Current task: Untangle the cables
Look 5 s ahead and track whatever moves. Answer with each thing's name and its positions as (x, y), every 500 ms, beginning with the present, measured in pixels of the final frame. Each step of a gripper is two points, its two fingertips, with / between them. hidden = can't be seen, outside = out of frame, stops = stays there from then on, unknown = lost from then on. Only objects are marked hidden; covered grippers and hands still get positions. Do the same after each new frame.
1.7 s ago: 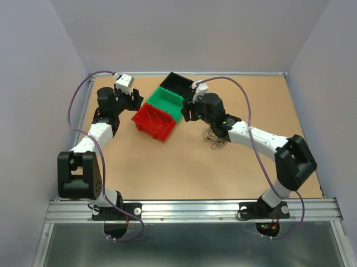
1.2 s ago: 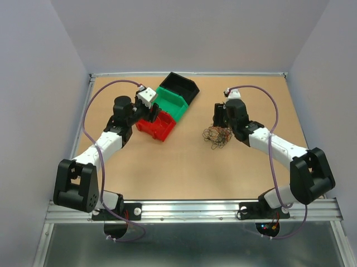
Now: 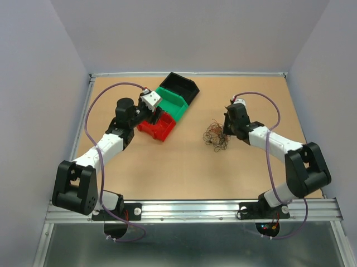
tangle of orange and dark cables: (216, 135) (214, 139) (207, 142) (207, 144) (206, 144) (206, 141) (206, 132) (199, 129) (201, 137) (207, 148) (206, 151)
thin black cable: (216, 136) (213, 135) (207, 138) (206, 138) (206, 138) (207, 135) (210, 123) (232, 116) (269, 106) (283, 86) (224, 63)
short grey cable: (216, 136) (214, 139) (207, 142) (207, 144) (206, 144) (206, 141) (206, 132) (199, 129) (202, 136) (208, 147) (208, 148)
long grey cable: (216, 136) (214, 139) (207, 142) (207, 144) (206, 144) (206, 141) (206, 132) (199, 129) (201, 136) (207, 148) (204, 151)
robot's left gripper: (156, 102)/(164, 111) (168, 109)/(175, 121) (183, 117)/(189, 132) (195, 126)/(199, 144) (194, 121)/(199, 140) (202, 133)/(205, 143) (199, 125)/(199, 125) (187, 116)/(187, 116) (188, 125)/(188, 125) (202, 144)/(204, 151) (181, 112)/(190, 126)
robot's right gripper: (226, 128)/(226, 128) (214, 123)/(214, 123) (205, 127)/(205, 127) (204, 127)/(204, 127) (203, 127)/(203, 127) (202, 126)/(202, 126) (225, 112)/(225, 112) (282, 106)/(282, 106) (297, 80)/(297, 80) (297, 30)/(297, 30) (233, 36)/(233, 36)

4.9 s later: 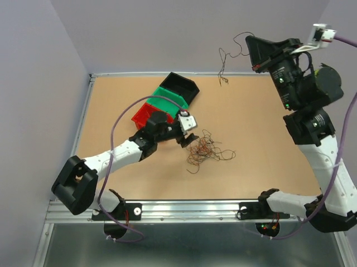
thin black cable: (230, 57) (201, 73) (177, 80) (173, 89) (173, 95) (174, 100) (175, 105) (173, 108) (172, 109) stops
robot's left gripper: (193, 121)/(199, 137) (156, 101)/(168, 109) (145, 97)/(159, 103) (144, 96)/(157, 101) (143, 95)/(156, 101) (142, 95)/(156, 100) (142, 94)/(156, 100) (142, 95)/(156, 100) (138, 96)/(154, 102) (131, 95)/(148, 99) (130, 94)/(147, 98)
robot's right gripper: (248, 35)/(248, 35) (198, 51)/(198, 51) (177, 49)/(177, 49) (175, 62)/(175, 62) (173, 83)/(173, 83) (170, 92)/(170, 92) (171, 97)/(171, 97) (167, 109)/(167, 109) (166, 116)/(169, 113) (166, 112)/(175, 105) (162, 117)/(170, 109)

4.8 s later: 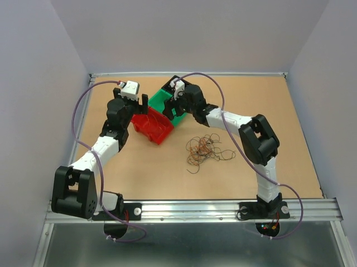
red bin: (152, 126) (152, 126) (150, 133) (146, 145) stops
green bin: (167, 107) (167, 107) (161, 113) (158, 123) stops
black bin: (181, 91) (181, 91) (172, 95) (168, 104) stops
thin black cable: (172, 110) (172, 110) (166, 116) (163, 126) (164, 126) (164, 126) (164, 126) hidden hidden (164, 126) hidden
short grey cable: (208, 148) (208, 148) (208, 148) (208, 148) (208, 148) (208, 148) (208, 148) (202, 146) (200, 146) (199, 145) (196, 142)
thin orange cable: (154, 123) (154, 123) (150, 131) (146, 142) (146, 142) (146, 142) (146, 142) (146, 142) (146, 142) hidden hidden
robot's left gripper: (130, 94)/(147, 98) (130, 94)/(147, 98) (129, 93)/(146, 97) (127, 92)/(144, 96) (146, 94)/(161, 104) (159, 101)/(172, 114) (163, 104)/(174, 118) (180, 117)/(187, 134) (185, 122)/(191, 138) (192, 129)/(195, 143) (195, 134)/(195, 134)
robot's right gripper: (162, 113)/(172, 104) (161, 120)/(165, 115) (159, 126)/(160, 123) (159, 134)/(165, 124) (196, 126)/(206, 121) (212, 129)/(219, 128) (211, 139)/(211, 139) (196, 136)/(196, 136) (192, 139)/(192, 139) (193, 137)/(193, 137) (191, 143)/(197, 134)

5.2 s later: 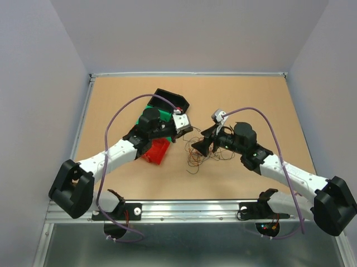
short grey cable: (195, 141) (186, 108) (177, 82) (164, 100) (163, 100) (173, 94) (170, 95) (169, 100) (169, 101) (171, 102) (175, 103)
robot's left gripper: (193, 129)/(193, 129) (190, 102)/(190, 102) (170, 52)/(170, 52) (160, 94)/(160, 94) (157, 93)/(157, 93) (170, 71)/(170, 71) (170, 85)/(170, 85) (165, 101)/(165, 101) (162, 93)/(166, 99) (159, 92)/(166, 100) (164, 100)/(164, 100)
robot's right gripper: (191, 145)/(199, 134) (185, 150)/(190, 140) (179, 149)/(183, 141) (182, 143)/(186, 134) (184, 138)/(190, 130) (186, 135)/(192, 128) (191, 135)/(197, 128) (190, 136)/(197, 129) (190, 137)/(196, 130) (192, 138)/(200, 132) (193, 139)/(201, 133)

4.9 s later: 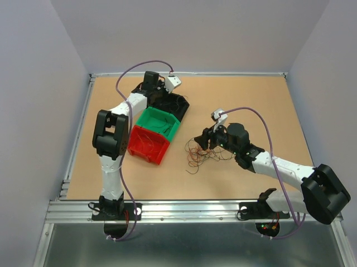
robot's left gripper: (164, 97)/(164, 97) (162, 95)/(165, 98) (160, 100)/(166, 106) (157, 97)/(164, 102) (155, 96)/(162, 101) (154, 98)/(162, 103) (154, 98)/(162, 103) (154, 98)/(162, 103) (170, 106)/(179, 119) (190, 130)/(194, 142) (191, 142)/(192, 143)
robot's right gripper: (193, 139)/(201, 133) (193, 133)/(201, 129) (190, 116)/(200, 111) (192, 115)/(198, 112) (192, 111)/(192, 111) (186, 104)/(186, 104) (176, 107)/(176, 107) (174, 110)/(177, 108) (192, 114)/(202, 108) (222, 119)/(234, 119) (227, 122)/(236, 122)

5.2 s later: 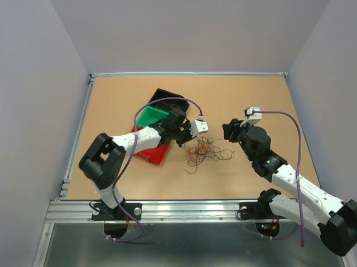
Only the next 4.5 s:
tangle of orange and dark cables: (205, 152) (195, 147) (195, 141) (198, 137) (203, 137) (207, 140) stops
long grey cable: (203, 150) (199, 133) (205, 100) (199, 67) (187, 55) (192, 54) (178, 65) (165, 76) (171, 83) (171, 91)
robot's left gripper: (191, 139)/(191, 139) (194, 121)/(194, 121) (213, 77)/(213, 77) (197, 28)/(197, 28) (179, 19)/(179, 19) (184, 25)/(184, 25) (165, 44)/(165, 44) (157, 57)/(157, 57) (170, 64)/(170, 64) (168, 75)/(168, 75)
robot's right gripper: (223, 124)/(232, 123) (204, 131)/(214, 126) (192, 139)/(200, 132) (198, 131)/(198, 131) (216, 118)/(216, 118) (230, 119)/(231, 119) (224, 118)/(239, 120) stops

